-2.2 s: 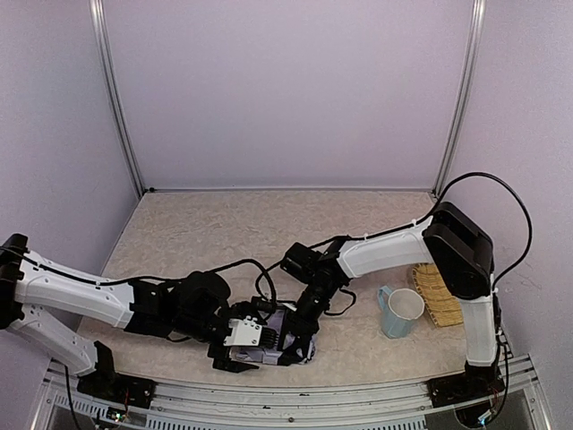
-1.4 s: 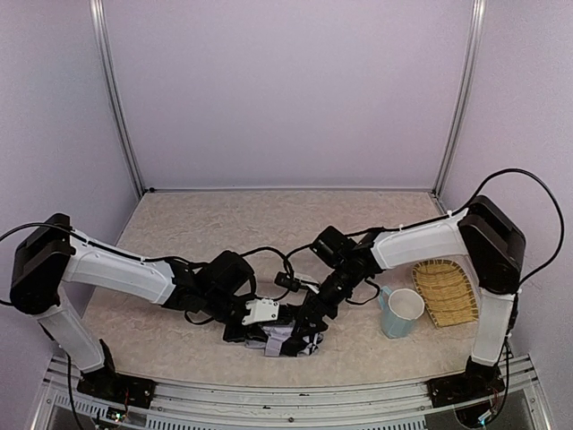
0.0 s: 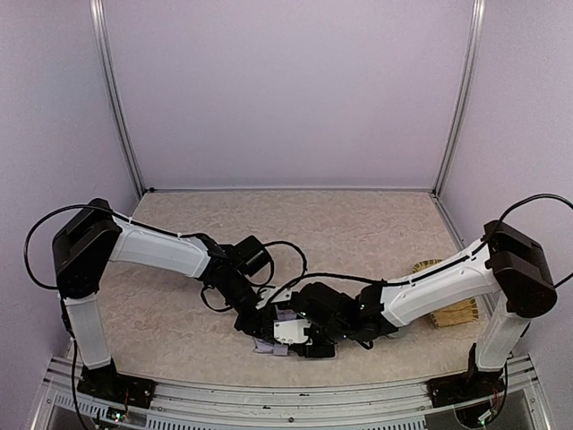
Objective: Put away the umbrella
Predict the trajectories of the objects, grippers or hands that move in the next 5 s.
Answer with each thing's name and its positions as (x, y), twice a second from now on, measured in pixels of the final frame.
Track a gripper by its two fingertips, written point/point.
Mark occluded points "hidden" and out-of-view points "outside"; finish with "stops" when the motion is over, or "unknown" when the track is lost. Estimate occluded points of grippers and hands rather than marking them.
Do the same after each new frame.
lavender folded umbrella: (290, 333) (297, 321) (288, 228) (276, 193) (269, 190) (266, 190) (275, 188) (286, 205) (280, 281) (271, 320) (273, 330)
robot's left gripper: (277, 336)/(276, 343) (251, 263)/(255, 294) (256, 253)/(257, 282) (263, 238)/(268, 269) (268, 239)/(270, 270) (273, 247)/(269, 274) (275, 273)/(275, 273) (282, 237)/(282, 237) (296, 223)/(296, 224) (281, 276)/(281, 276) (262, 207)/(272, 226)
robot's right gripper: (297, 348)/(297, 329) (304, 329)/(306, 311) (297, 230)/(303, 209) (285, 197)/(289, 173) (279, 195)/(283, 170) (279, 199)/(281, 174) (282, 195)/(285, 171) (297, 217)/(295, 192) (285, 304)/(283, 284) (278, 346)/(279, 331) (280, 360)/(282, 348)

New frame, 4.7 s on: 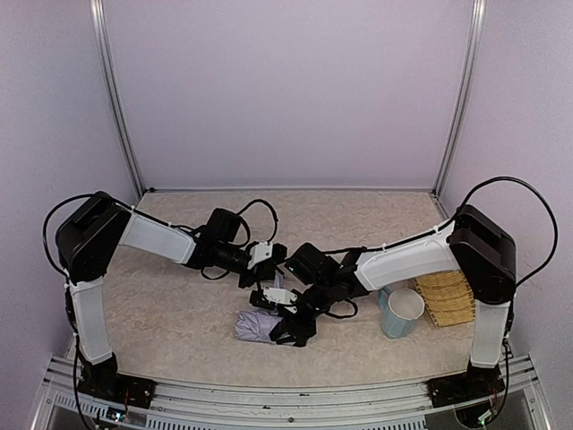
lavender folded umbrella: (272, 327) (274, 333) (276, 338) (279, 343) (287, 341) (291, 339) stops
robot's left gripper: (281, 272)/(281, 274) (234, 174)/(250, 189) (252, 303)/(252, 338) (263, 327)/(257, 360) (270, 339)/(270, 341) (271, 339)/(271, 342) (273, 337)/(272, 340) (273, 337)/(272, 340) (258, 316)/(254, 347) (264, 320)/(260, 354) (271, 314)/(268, 346)
robot's right gripper: (278, 346)/(280, 333) (282, 359)/(283, 349) (286, 359)/(286, 351) (286, 358)/(287, 351) (291, 352)/(294, 344) (314, 341)/(321, 319) (306, 358)/(312, 314) (296, 351)/(298, 329) (296, 348)/(297, 336) stops

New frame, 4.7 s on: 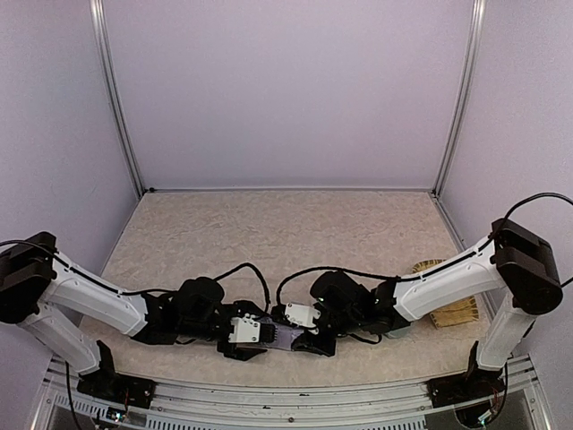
lavender folded umbrella: (287, 337) (293, 336) (297, 336) (299, 337) (302, 338) (302, 338) (303, 338) (304, 335) (304, 333) stops
robot's left gripper: (268, 315)/(265, 349) (276, 328)/(273, 347) (279, 334)/(279, 339) (280, 335)/(279, 340) (283, 334)/(282, 339) (283, 334)/(282, 339) (284, 335)/(283, 340) (291, 328)/(290, 333) (289, 327)/(288, 332) stops
robot's right gripper: (293, 348)/(295, 337) (292, 347)/(294, 336) (298, 352)/(305, 320) (310, 263)/(330, 239) (318, 318)/(334, 303) (306, 324)/(306, 324) (300, 280)/(300, 280) (305, 299)/(313, 283) (310, 347)/(320, 304) (305, 356)/(311, 319) (307, 354)/(313, 320)

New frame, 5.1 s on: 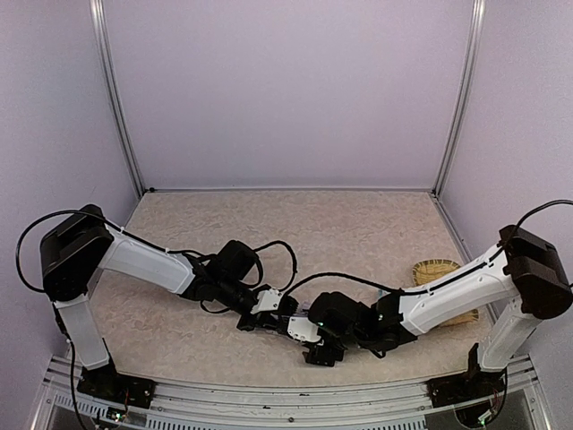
lavender folded umbrella: (304, 329) (302, 325) (302, 283) (299, 202) (284, 166) (282, 169) (281, 169) (282, 168) (285, 204) (278, 272) (271, 315)
robot's left gripper: (286, 326)/(284, 331) (286, 324)/(284, 329) (268, 269)/(271, 311) (225, 177)/(237, 206) (271, 211)/(274, 247) (296, 240)/(294, 259) (296, 227)/(294, 251) (285, 236)/(285, 236) (288, 191)/(288, 191) (296, 221)/(296, 221) (286, 283)/(286, 283)
robot's right gripper: (305, 353)/(311, 319) (307, 335)/(309, 326) (317, 304)/(320, 295) (310, 210)/(314, 198) (295, 177)/(298, 163) (294, 183)/(296, 169) (294, 183)/(296, 169) (295, 180)/(298, 167) (294, 207)/(294, 194) (283, 280)/(284, 269) (286, 333)/(286, 323)

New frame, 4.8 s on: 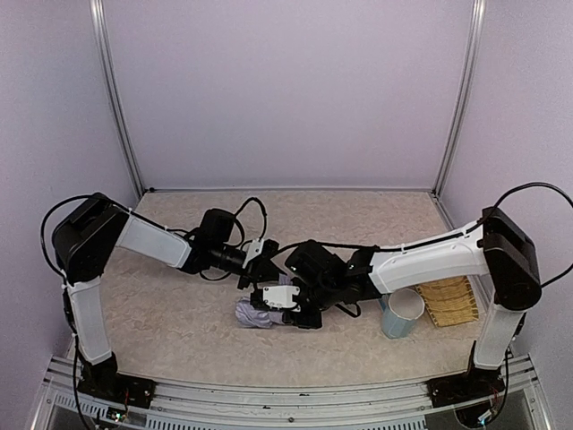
lavender folded umbrella: (272, 312) (269, 322) (267, 330) (268, 336) (270, 340) (274, 339) (278, 339) stops
robot's left gripper: (284, 274)/(284, 274) (286, 282)/(286, 283) (259, 209)/(269, 227) (223, 284)/(233, 307) (255, 311)/(261, 344) (221, 269)/(233, 299) (225, 305)/(238, 329) (240, 299)/(254, 322) (229, 329)/(242, 357) (244, 340)/(257, 370) (250, 335)/(261, 365)
robot's right gripper: (283, 325)/(283, 315) (284, 333)/(284, 324) (280, 343)/(280, 333) (278, 350)/(278, 340) (280, 357)/(280, 349) (282, 353)/(283, 345) (284, 347)/(284, 337) (290, 341)/(288, 331) (295, 345)/(292, 335) stops

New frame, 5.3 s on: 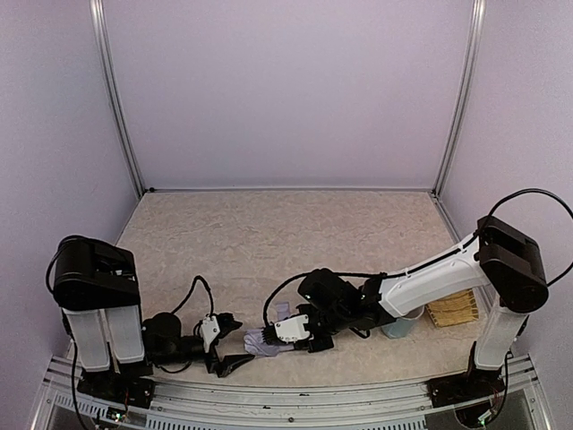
lavender folded umbrella: (281, 339) (283, 339) (284, 339) (287, 344) (291, 350) (292, 350) (292, 350) (292, 350) (291, 344) (287, 324) (292, 315)
robot's left gripper: (242, 325)/(254, 355) (262, 331)/(270, 362) (274, 338)/(276, 347) (272, 342)/(273, 348) (275, 353)/(276, 361) (275, 354)/(276, 361) (275, 354)/(276, 361) (275, 354)/(276, 361) (274, 348)/(275, 355) (272, 326)/(274, 331) (280, 313)/(282, 317)
robot's right gripper: (291, 346)/(288, 336) (292, 347)/(289, 336) (292, 347)/(289, 336) (303, 354)/(297, 325) (310, 322)/(311, 280) (298, 312)/(306, 300) (287, 330)/(292, 326) (279, 320)/(279, 320) (278, 297)/(278, 297) (281, 286)/(281, 286) (276, 301)/(276, 301)

